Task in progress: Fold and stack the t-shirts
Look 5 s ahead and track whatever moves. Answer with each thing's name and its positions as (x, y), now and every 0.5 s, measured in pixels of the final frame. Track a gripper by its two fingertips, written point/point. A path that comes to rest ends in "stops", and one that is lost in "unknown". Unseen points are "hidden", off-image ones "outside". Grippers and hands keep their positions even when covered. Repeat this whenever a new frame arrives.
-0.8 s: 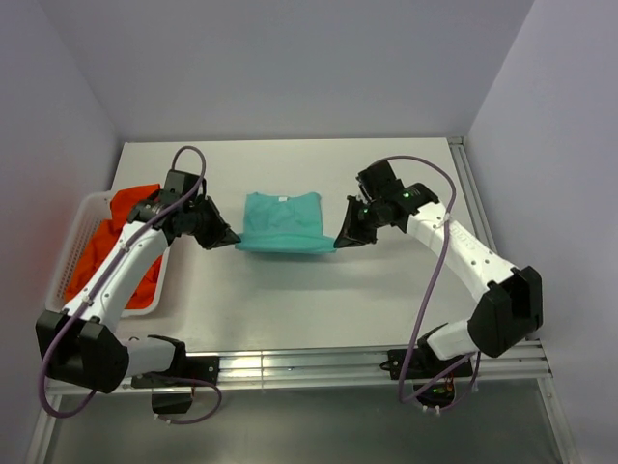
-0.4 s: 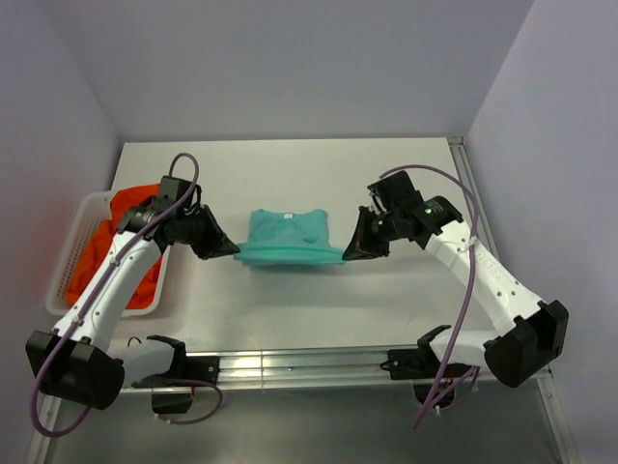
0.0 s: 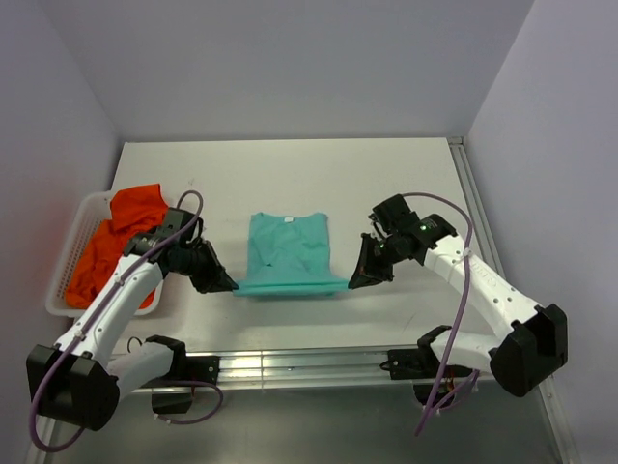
teal t-shirt: (289, 256) (289, 256) (285, 228) (285, 227) (285, 227) (286, 224) (320, 197) (399, 161) (418, 174) (431, 181) (420, 159)
robot's left gripper: (235, 287)/(235, 287) (241, 268)/(241, 268) (241, 217)/(259, 201) (226, 206)/(247, 188) (221, 215)/(243, 197) (217, 222)/(239, 204) (212, 231)/(234, 213) (209, 235)/(232, 217) (211, 242)/(235, 224) (207, 245)/(231, 227) (207, 246)/(231, 228)
robot's right gripper: (351, 285)/(351, 285) (344, 269)/(344, 269) (305, 180)/(331, 190) (330, 226)/(357, 238) (315, 226)/(341, 237) (314, 238)/(314, 238) (342, 181)/(342, 181) (426, 174)/(426, 174) (441, 197)/(441, 197) (452, 209)/(452, 209) (437, 182)/(437, 182)

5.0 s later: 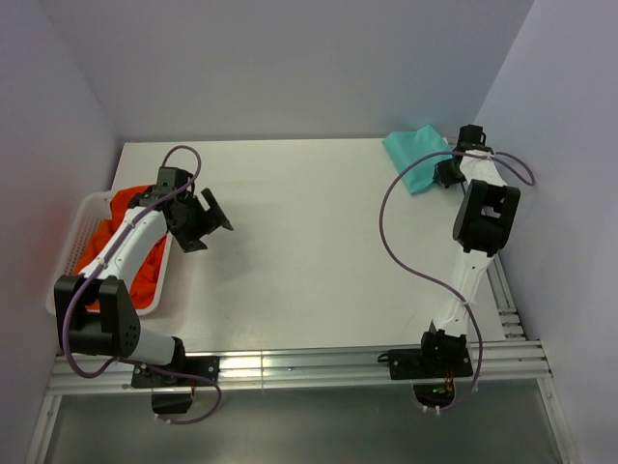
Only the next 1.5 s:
robot's left gripper: (207, 246)/(231, 228) (206, 244)/(230, 225) (203, 208)/(205, 207) (198, 208)/(227, 192)
robot's right gripper: (436, 181)/(436, 181) (437, 172)/(447, 198) (398, 165)/(420, 187) (383, 197)/(414, 211)

